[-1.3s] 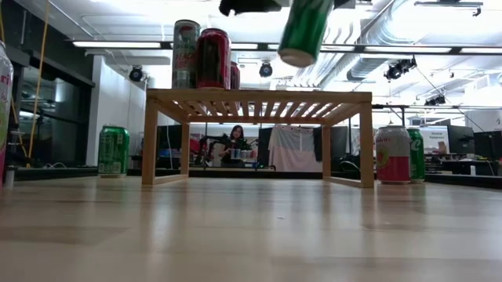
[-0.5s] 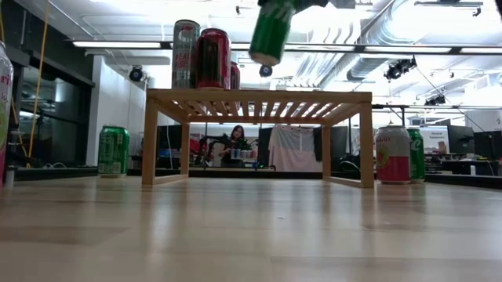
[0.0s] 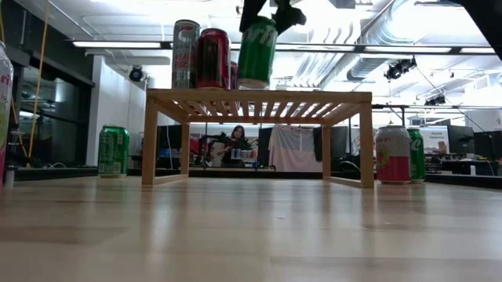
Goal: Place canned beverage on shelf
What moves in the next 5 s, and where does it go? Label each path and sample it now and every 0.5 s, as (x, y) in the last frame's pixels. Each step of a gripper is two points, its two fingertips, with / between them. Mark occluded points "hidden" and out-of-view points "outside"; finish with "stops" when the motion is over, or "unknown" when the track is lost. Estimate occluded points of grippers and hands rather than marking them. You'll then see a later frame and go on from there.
green Sprite can: (257, 52) (254, 55) (252, 58) stops
robot's right gripper: (245, 33)/(263, 46) (246, 45)/(265, 57) (237, 46)/(259, 61) (235, 41)/(258, 58) (266, 5)/(282, 24) outside/(325, 6) outside/(340, 2) (340, 16)/(365, 35) (390, 103)/(426, 106) (384, 126)/(417, 132) (384, 140)/(418, 144)

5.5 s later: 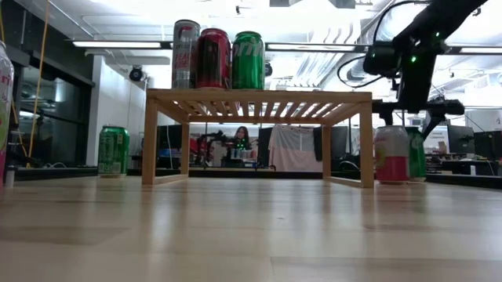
green Sprite can: (412, 154) (364, 103) (317, 52) (272, 53) (259, 67) (258, 75) stops
robot's right gripper: (390, 140)/(417, 141) (367, 56)/(388, 61) (312, 19)/(329, 31) (260, 34)/(277, 45) (249, 52)/(266, 63) (245, 61)/(263, 72) (239, 57)/(263, 73) (248, 30)/(268, 44) (283, 55)/(284, 55) (281, 70)/(281, 70) (274, 71)/(274, 71)

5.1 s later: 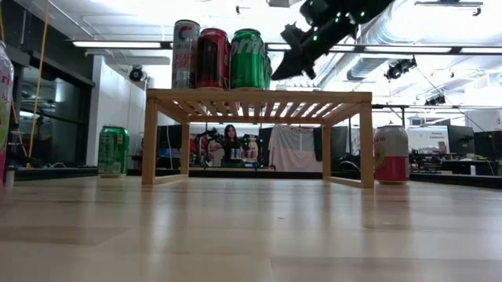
robot's right gripper: (272, 78)/(272, 78) (274, 93)/(274, 93) (265, 86)/(265, 86) (262, 79)/(262, 79) (259, 60)/(259, 60) (248, 71)/(248, 71) (245, 71)/(245, 71) (243, 67)/(243, 67) (246, 71)/(246, 71) (242, 86)/(242, 86) (241, 86)/(241, 86)

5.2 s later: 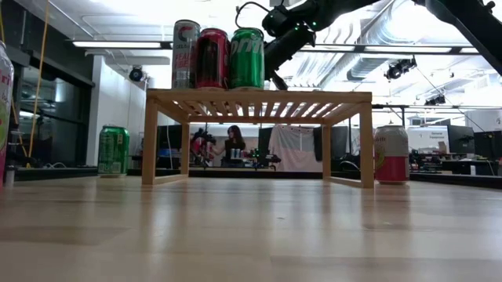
robot's right gripper: (239, 84)/(239, 84) (235, 80)/(235, 80) (240, 84)/(240, 84) (258, 74)/(258, 74) (317, 17)/(317, 17) outside outside outside outside outside outside

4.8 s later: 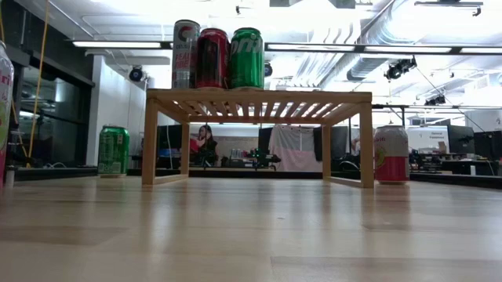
robot's left gripper: outside outside outside (120, 15)/(143, 7) (87, 76)/(120, 77) (86, 100)/(119, 102) (103, 120)/(133, 121) (99, 128)/(129, 129) (97, 137)/(127, 139) (98, 142)/(129, 143) (104, 145)/(129, 145)

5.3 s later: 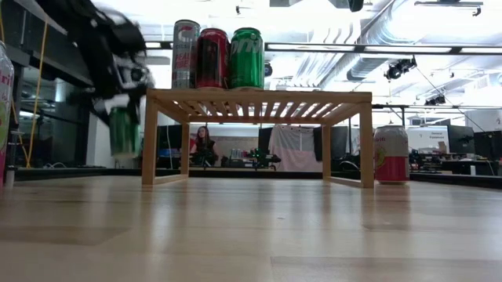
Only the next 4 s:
green Sprite can: (124, 133) (98, 61) hidden hidden hidden hidden hidden hidden hidden
robot's left gripper: (113, 126)/(136, 124) (90, 63)/(107, 46) outside outside outside outside outside outside outside

